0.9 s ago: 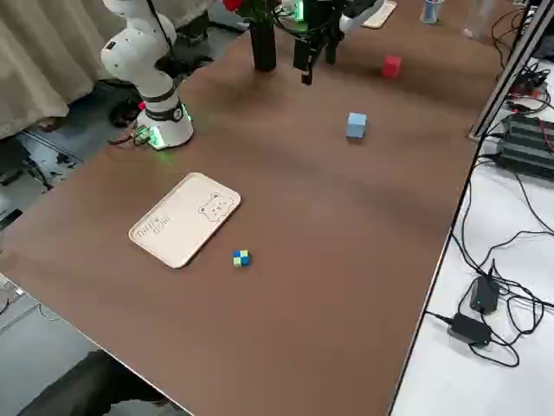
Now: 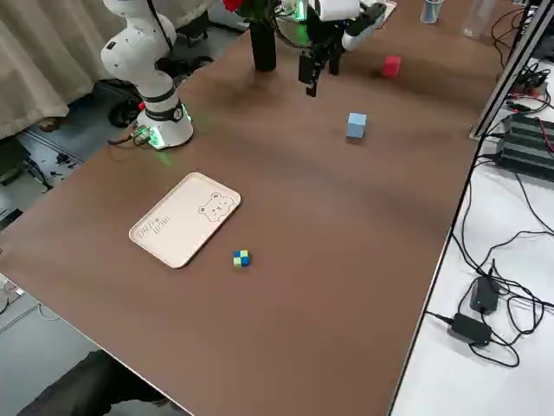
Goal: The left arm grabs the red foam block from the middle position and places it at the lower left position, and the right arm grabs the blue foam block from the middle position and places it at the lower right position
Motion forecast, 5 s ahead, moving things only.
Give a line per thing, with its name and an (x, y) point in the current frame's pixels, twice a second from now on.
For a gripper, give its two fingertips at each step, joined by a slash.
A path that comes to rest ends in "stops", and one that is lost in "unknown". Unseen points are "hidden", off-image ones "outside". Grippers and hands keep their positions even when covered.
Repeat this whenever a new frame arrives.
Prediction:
left gripper: (311, 95)/(334, 75) (332, 105)/(349, 85) (353, 114)/(364, 95) (364, 121)/(372, 102) (362, 124)/(368, 107) (359, 128)/(364, 112) (357, 129)/(362, 114) (354, 130)/(359, 117) (354, 128)/(359, 116) (355, 123)/(362, 111) (343, 125)/(352, 113)
right gripper: outside outside outside (399, 63)/(404, 50) (395, 66)/(400, 54) (391, 69)/(396, 58) outside outside outside outside outside

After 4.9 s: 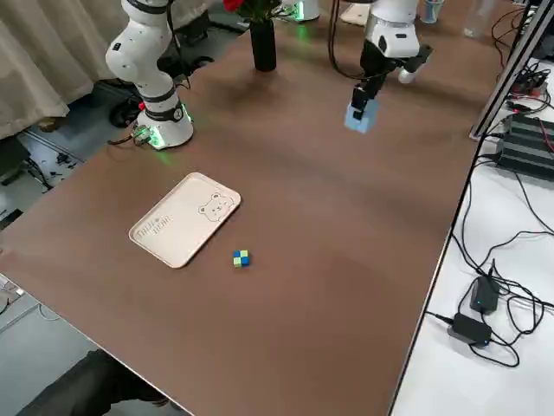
blue foam block: (361, 115) (293, 141) (253, 171) (219, 202) (191, 225) (177, 234) (174, 237) stops
left gripper: (357, 120)/(365, 107) (286, 144)/(300, 133) (244, 174)/(261, 164) (209, 206)/(228, 196) (180, 230)/(200, 219) (165, 239)/(186, 228) (161, 244)/(183, 232) (159, 244)/(187, 230) (224, 207)/(242, 189) (294, 159)/(301, 137) (317, 104)/(333, 83)

